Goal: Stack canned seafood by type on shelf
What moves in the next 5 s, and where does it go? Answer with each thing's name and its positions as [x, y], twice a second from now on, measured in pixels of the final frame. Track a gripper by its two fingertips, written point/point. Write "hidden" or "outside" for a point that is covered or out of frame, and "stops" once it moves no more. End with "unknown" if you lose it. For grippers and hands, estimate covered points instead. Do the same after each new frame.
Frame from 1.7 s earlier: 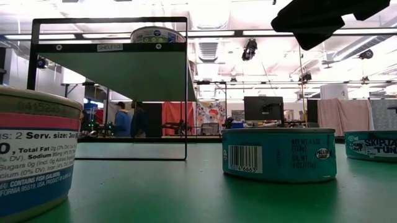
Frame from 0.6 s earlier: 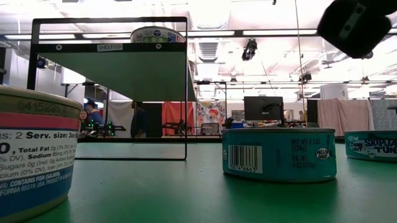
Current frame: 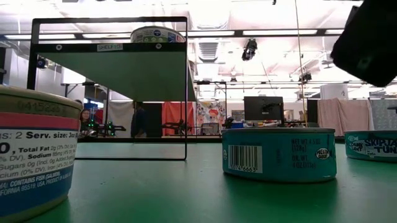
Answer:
teal tuna can: [279, 155] [279, 155] [279, 155] [279, 155] [279, 155] [279, 155] [277, 149] [266, 133] [246, 117] [262, 117] [255, 117]
robot's left gripper: outside [253, 29]/outside [256, 71]/[303, 59] [271, 77]/[276, 77] [271, 89]/[271, 89] [262, 101]/[262, 101] [261, 112]/[262, 112] [260, 121]/[260, 121] [259, 126]/[259, 126] [259, 122]/[259, 122] [262, 119]/[262, 119]
robot's right gripper: [336, 47]/[335, 48] [315, 91]/[315, 92] [313, 92]/[313, 93] [310, 93]/[310, 93] [299, 90]/[299, 90] [298, 107]/[298, 108] [301, 104]/[301, 113] [292, 77]/[290, 110] [291, 67]/[284, 101] [289, 63]/[262, 93] [275, 94]/[260, 106]

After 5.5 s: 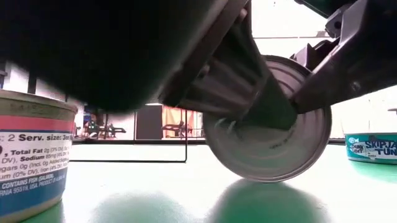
teal tuna can: [266, 119] [287, 87] [284, 38] [296, 21] [303, 6] [301, 2] hidden hidden hidden hidden hidden
robot's left gripper: [283, 86]/[283, 86] outside outside outside outside outside outside outside outside outside outside
robot's right gripper: [286, 96]/[272, 103] [305, 69]/[290, 77] [311, 13]/[289, 34] outside outside outside outside outside outside outside outside

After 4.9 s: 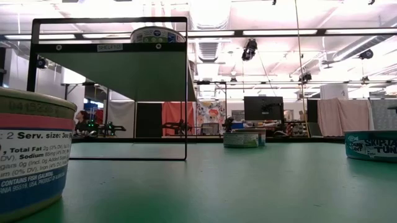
robot's left gripper: outside outside outside outside outside outside outside outside outside outside [80, 9]/outside

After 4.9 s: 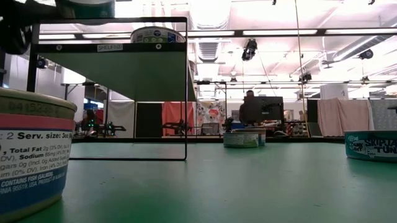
teal tuna can: [86, 2] [85, 10] [85, 17] [85, 20] [86, 24] [86, 29] [87, 38] [88, 37] [91, 35] [93, 33] [93, 33]
robot's left gripper: [80, 5]/outside [80, 13]/outside [79, 20]/[79, 4] [79, 23]/[80, 7] [79, 29]/[79, 13] [79, 31]/[79, 14] [79, 34]/[79, 9] [79, 35]/[80, 9] [79, 25]/outside stops

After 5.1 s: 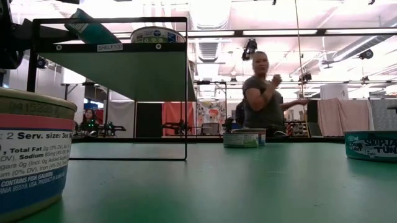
teal tuna can: [93, 33] [93, 30] [93, 30] [93, 30] [96, 33] [97, 35] [98, 35] [99, 34] [100, 34] [99, 34] [101, 32]
robot's left gripper: [79, 28]/outside [80, 19]/outside [79, 19]/outside [79, 20]/outside [79, 28]/outside [79, 35]/[79, 5] [79, 35]/[79, 5] [79, 35]/[79, 4] [79, 34]/[78, 4] [79, 35]/outside [79, 30]/outside

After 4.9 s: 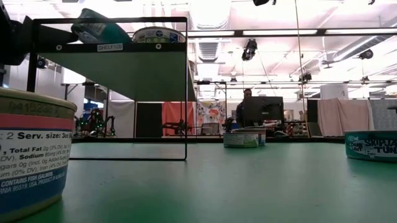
robot's left gripper: [79, 29]/outside [79, 30]/outside [79, 33]/outside [77, 37]/outside [76, 39]/outside [76, 39]/outside [76, 39]/outside [76, 33]/outside [77, 18]/outside [79, 26]/outside [78, 34]/outside

